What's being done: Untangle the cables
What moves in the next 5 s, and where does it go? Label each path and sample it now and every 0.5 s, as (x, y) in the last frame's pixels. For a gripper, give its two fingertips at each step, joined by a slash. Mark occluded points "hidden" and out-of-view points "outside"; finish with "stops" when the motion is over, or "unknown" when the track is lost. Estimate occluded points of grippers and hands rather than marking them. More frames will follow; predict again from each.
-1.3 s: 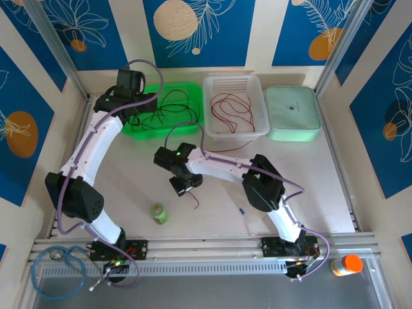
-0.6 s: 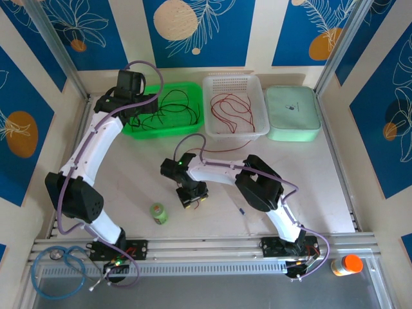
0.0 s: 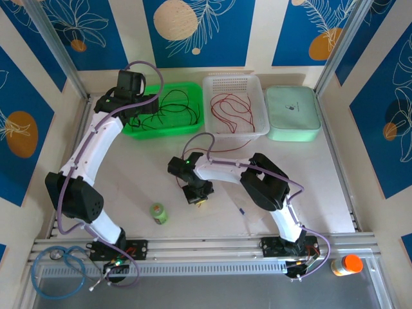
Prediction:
red cable: (200, 165) (202, 157) (202, 128) (204, 88) (220, 62) (236, 37) (257, 53) (253, 70) (242, 101) (239, 112) (238, 117)
robot's left gripper: (132, 102)/(152, 102) (130, 101)/(150, 101) (125, 99)/(146, 99) (124, 112)/(144, 111) stops
robot's right gripper: (201, 201)/(202, 201) (209, 182)/(209, 182) (216, 126)/(216, 126) (232, 68)/(233, 68) (246, 50)/(246, 50) (253, 38)/(253, 38) (266, 30)/(267, 30) (250, 51)/(251, 51) (242, 89)/(242, 89) (240, 120)/(240, 120) (227, 130)/(235, 131)

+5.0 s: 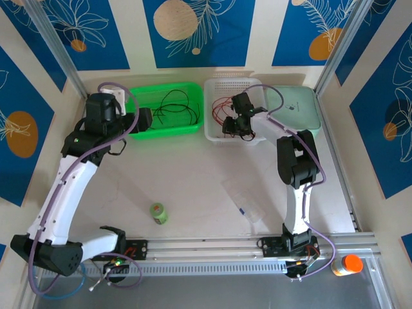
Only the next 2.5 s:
robot's left gripper: (122, 114)/(146, 112) (116, 117)/(143, 116) (110, 138)/(136, 136) (115, 155)/(138, 154) (116, 146)/(139, 145) (118, 147)/(141, 147)
robot's right gripper: (227, 130)/(235, 131) (229, 110)/(246, 112) (269, 142)/(289, 147) (276, 153)/(294, 156) (263, 150)/(279, 149) (259, 143)/(279, 142)

